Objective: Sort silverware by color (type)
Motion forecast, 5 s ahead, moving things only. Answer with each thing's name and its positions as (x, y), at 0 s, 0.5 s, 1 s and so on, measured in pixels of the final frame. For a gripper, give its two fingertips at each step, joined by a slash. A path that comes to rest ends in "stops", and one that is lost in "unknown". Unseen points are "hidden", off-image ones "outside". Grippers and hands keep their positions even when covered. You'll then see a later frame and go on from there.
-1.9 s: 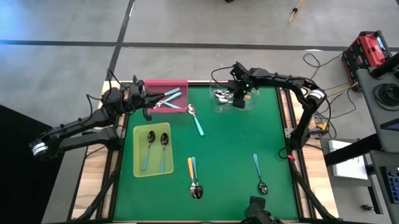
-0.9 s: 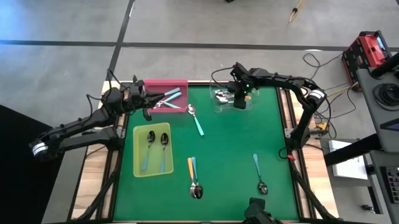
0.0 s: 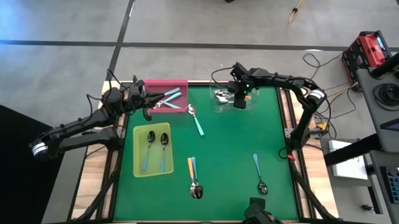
robot's right gripper: (234, 97)/(234, 96) (234, 98)/(234, 94) (228, 87)/(229, 85) (215, 87)/(215, 86) (204, 105)/(204, 104) (199, 119)/(199, 119) (197, 125)/(197, 125) (197, 124)/(197, 123) (196, 128)/(199, 125) stops

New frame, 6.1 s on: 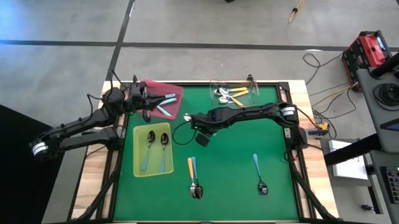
teal-handled spoon: (199, 122) (203, 123) (203, 123) (203, 124) (203, 124) (203, 124) (203, 124) (203, 124) (202, 123) (192, 119) (168, 95)
robot's left gripper: (165, 97)/(165, 98) (177, 113)/(177, 114) (188, 119)/(187, 125) (198, 124)/(197, 130) (205, 127)/(203, 135) (207, 126)/(205, 133) (206, 126)/(206, 131) (206, 130)/(205, 131) (204, 128)/(204, 129) (188, 117)/(188, 118) (166, 95)/(166, 96)
robot's right gripper: (206, 130)/(207, 128) (211, 132)/(212, 130) (214, 133)/(215, 131) (213, 134)/(214, 132) (213, 134)/(214, 131) (214, 134)/(215, 132) (212, 134)/(213, 132) (212, 135)/(213, 132) (211, 135)/(214, 129) (214, 124)/(217, 117) (213, 123)/(216, 116)

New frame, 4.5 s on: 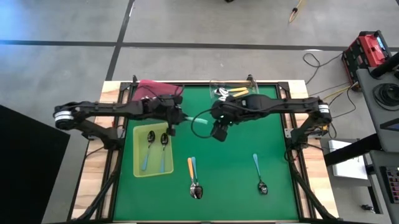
teal-handled spoon: (192, 119) (168, 95) (160, 94) (159, 94) (159, 95) (156, 96) stops
robot's left gripper: (188, 117)/(188, 118) (166, 95)/(166, 96) (158, 93)/(158, 94) (156, 94)/(156, 95) (156, 93)/(157, 94) (156, 92)/(157, 95) (157, 89)/(159, 93) (165, 90)/(167, 93) (170, 100)/(171, 103) (170, 101)/(171, 105) (173, 109)/(173, 113)
robot's right gripper: (214, 124)/(217, 117) (213, 123)/(216, 116) (213, 123)/(216, 116) (213, 123)/(216, 116) (213, 123)/(216, 116) (213, 123)/(216, 116) (213, 123)/(216, 116) (215, 126)/(219, 120) (217, 136)/(222, 132) (233, 161)/(238, 158) (247, 173)/(253, 169)

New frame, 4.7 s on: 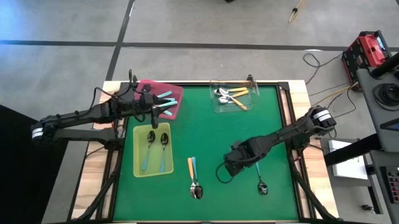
blue-handled dark spoon: (260, 175) (260, 175) (260, 175) (259, 175) (256, 173) (242, 164) (217, 158) (202, 156) (199, 155) (199, 155) (192, 152)
robot's left gripper: (171, 102)/(172, 105) (174, 113)/(174, 117) (174, 116)/(174, 120) (174, 116)/(174, 120) (174, 116)/(174, 120) (175, 122)/(175, 126) (183, 133)/(181, 137) (189, 143)/(184, 151) (193, 144)/(187, 152) (194, 151)/(191, 154) (193, 151)/(193, 151)
robot's right gripper: (239, 167)/(245, 164) (254, 174)/(260, 170) (257, 174)/(262, 171) (257, 174)/(261, 172) (256, 173)/(256, 173) (239, 163)/(239, 163) (208, 154)/(208, 153) (198, 156)/(198, 156) (197, 156)/(196, 155) (197, 156)/(196, 155) (197, 154)/(196, 151)

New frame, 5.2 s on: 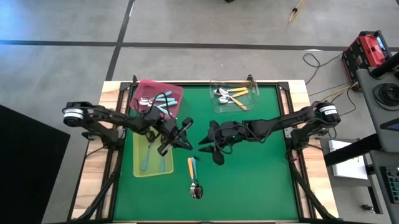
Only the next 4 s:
blue-handled dark spoon: (188, 150) (176, 148) (164, 146) (155, 144) (156, 144) (157, 145) (158, 146) (160, 146) (167, 146)
robot's left gripper: (192, 149)/(192, 149) (180, 136)/(180, 136) (165, 135)/(165, 135) (159, 138)/(159, 138) (158, 137)/(158, 137) (160, 139)/(160, 139) (159, 142)/(159, 143) (160, 143)/(160, 145) (160, 144)/(160, 146)
robot's right gripper: (198, 150)/(198, 145) (202, 142)/(202, 135) (201, 141)/(201, 135) stops

